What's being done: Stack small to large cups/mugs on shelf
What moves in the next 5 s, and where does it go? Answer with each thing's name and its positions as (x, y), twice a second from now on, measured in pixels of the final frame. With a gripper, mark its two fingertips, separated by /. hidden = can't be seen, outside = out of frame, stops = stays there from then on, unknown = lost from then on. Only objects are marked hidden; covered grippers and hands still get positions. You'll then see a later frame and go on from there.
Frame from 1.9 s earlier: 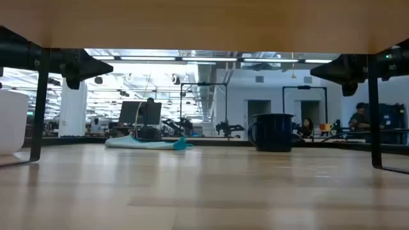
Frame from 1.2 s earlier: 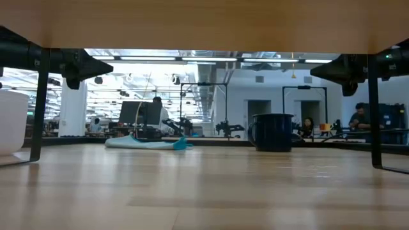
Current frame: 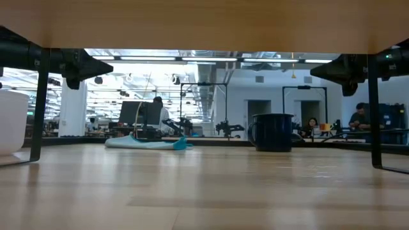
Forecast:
right gripper: (310, 72)/(311, 73) (310, 72)/(311, 73) (310, 72)/(311, 73) (310, 72)/(311, 73) (310, 72)/(311, 73) (310, 72)/(311, 73) (310, 72)/(311, 73) (310, 72)/(311, 73) (310, 67)/(311, 68) (311, 55)/(312, 56) (311, 43)/(312, 45)

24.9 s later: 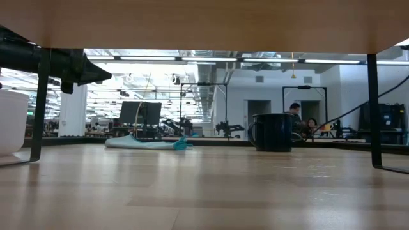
left gripper: (112, 75)/(111, 77) (112, 75)/(111, 77) (112, 75)/(111, 77) (112, 68)/(110, 69) (111, 49)/(110, 50) (111, 27)/(109, 29) outside outside outside outside outside

